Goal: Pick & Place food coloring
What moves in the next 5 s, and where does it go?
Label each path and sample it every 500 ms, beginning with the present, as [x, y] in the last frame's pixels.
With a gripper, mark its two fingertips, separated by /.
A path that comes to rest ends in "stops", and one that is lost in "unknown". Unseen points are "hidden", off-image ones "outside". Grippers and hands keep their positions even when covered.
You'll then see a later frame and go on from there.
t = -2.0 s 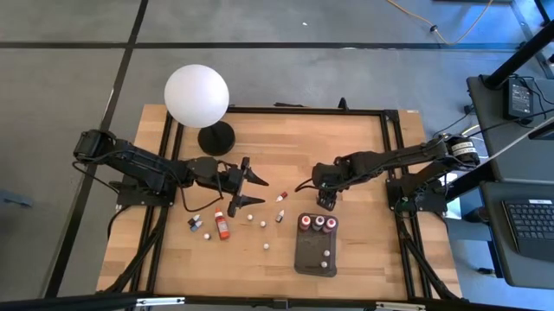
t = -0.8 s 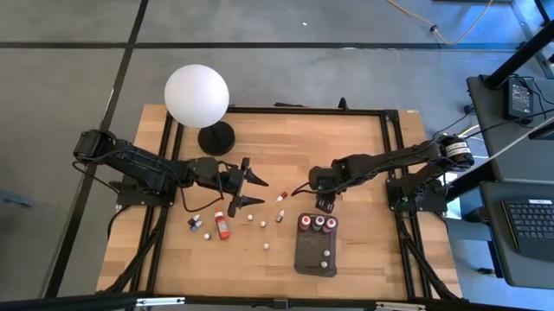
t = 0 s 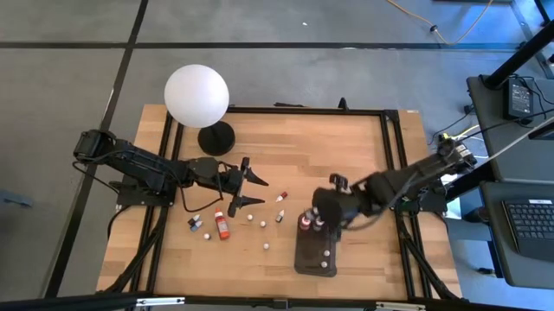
robot's right gripper: [316, 216]/[318, 208] [312, 241]/[314, 234] [305, 241]/[307, 232] [305, 241]/[306, 232] [304, 240]/[306, 231] [303, 239]/[305, 230] [303, 239]/[305, 230] [305, 240]/[307, 226] [309, 225]/[312, 211] [338, 226]/[341, 211] [349, 208]/[354, 195]

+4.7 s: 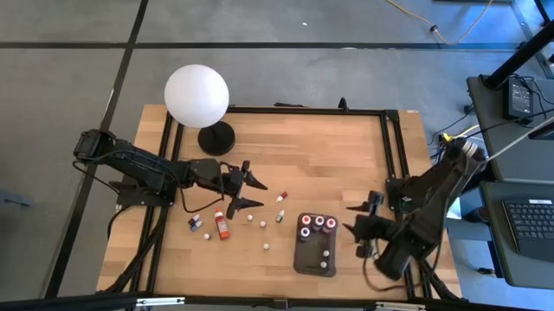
robot's left gripper: [268, 190]/[264, 205] [265, 178]/[267, 193] [280, 185]/[281, 196] [281, 192]/[283, 200] [281, 195]/[283, 202] [282, 196]/[282, 200] [285, 190]/[285, 193] [285, 185]/[285, 189] [276, 174]/[276, 177] [241, 179]/[241, 182] [241, 188]/[241, 191]
robot's right gripper: [343, 222]/[347, 207] [345, 206]/[351, 193] [344, 208]/[349, 195] [344, 208]/[349, 195] [344, 208]/[349, 195] [344, 208]/[349, 195] [344, 208]/[349, 195] [344, 208]/[349, 195] [343, 207]/[349, 194] [342, 205]/[348, 193] [339, 209]/[345, 196]

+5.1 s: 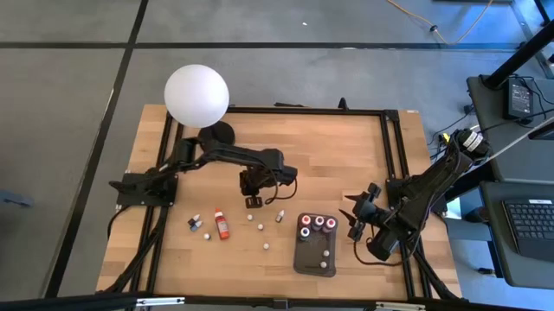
robot's left gripper: [240, 188]/[241, 192] [244, 191]/[244, 195] [248, 192]/[248, 195] [248, 192]/[248, 195] [248, 190]/[249, 197] [249, 187]/[250, 195] [263, 177]/[264, 185] [256, 184]/[256, 192] [251, 182]/[252, 194] stops

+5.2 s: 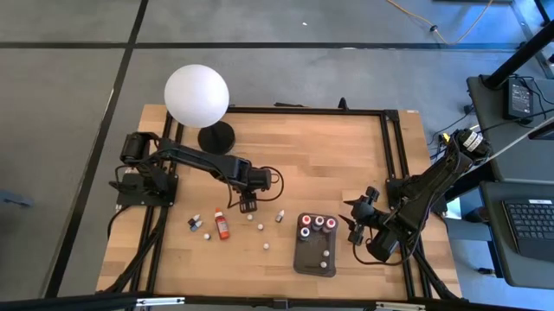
robot's left gripper: [251, 187]/[252, 196] [251, 190]/[252, 196] [252, 191]/[252, 195] [269, 201]/[268, 205] [283, 232]/[282, 237] [289, 258]/[288, 262] [282, 263]/[281, 267] [280, 255]/[279, 259] [288, 208]/[287, 212] [305, 179]/[305, 182] [310, 185]/[309, 188]

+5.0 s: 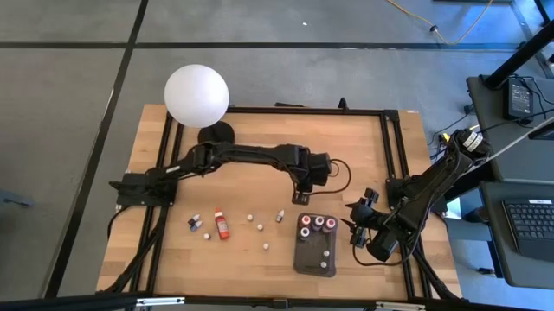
robot's left gripper: [310, 185]/[309, 188] [308, 190]/[307, 194] [308, 191]/[307, 196] [309, 194]/[307, 199] [308, 193]/[306, 200] [298, 182]/[297, 189] [290, 184]/[289, 191] [267, 184]/[266, 192] [262, 188]/[261, 196] stops
robot's right gripper: [341, 219]/[345, 206] [340, 218]/[345, 206] [340, 218]/[345, 205] [340, 218]/[345, 205] [340, 218]/[345, 205] [341, 218]/[345, 205] [340, 221]/[344, 208] [321, 210]/[326, 198] [305, 198]/[311, 189] [312, 201]/[315, 188] [313, 204]/[310, 191]

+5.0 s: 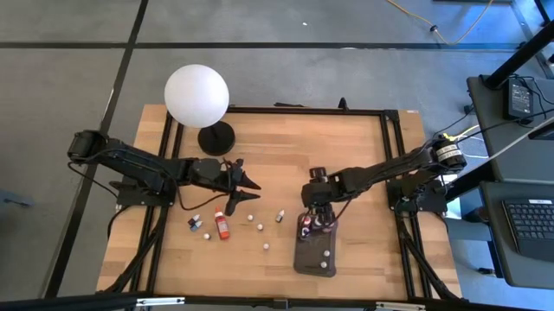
robot's right gripper: [313, 204]/[310, 191] [311, 204]/[309, 192] [315, 202]/[310, 190] [319, 195]/[310, 186] [315, 200]/[305, 192] [314, 201]/[304, 194] [312, 202]/[304, 196] [311, 201]/[305, 196] [311, 202]/[306, 197] [310, 200]/[307, 198] [312, 195]/[309, 193]

